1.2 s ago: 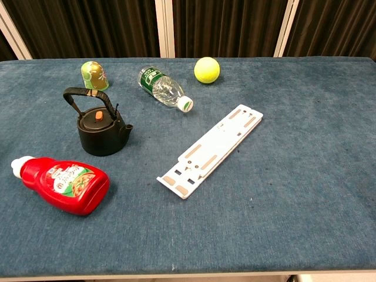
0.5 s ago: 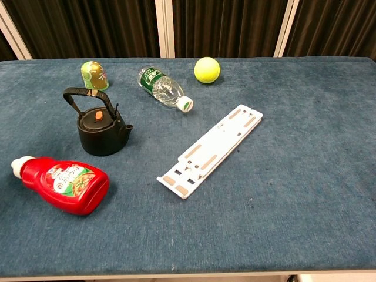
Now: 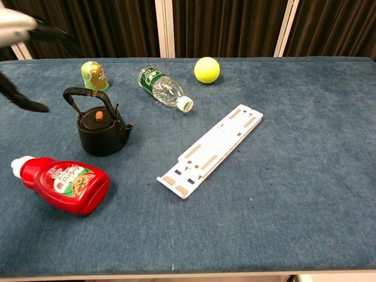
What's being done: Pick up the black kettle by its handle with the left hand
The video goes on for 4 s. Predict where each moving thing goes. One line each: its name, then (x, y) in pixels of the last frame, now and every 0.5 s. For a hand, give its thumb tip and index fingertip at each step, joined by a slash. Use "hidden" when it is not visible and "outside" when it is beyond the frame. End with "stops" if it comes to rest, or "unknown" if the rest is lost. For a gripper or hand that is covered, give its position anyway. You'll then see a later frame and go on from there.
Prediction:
black kettle: (101, 126) (101, 126) (101, 126) (101, 126) (101, 127) (83, 122) (59, 98) (46, 98) (35, 96)
left robot hand: (47, 109)/(79, 55) (107, 125)/(112, 91) (110, 128)/(99, 104) (112, 136)/(90, 115) (124, 130)/(87, 112) (122, 79)/(66, 92) (91, 58)/(41, 67) (72, 68)/(36, 65) (66, 68)/(32, 64)

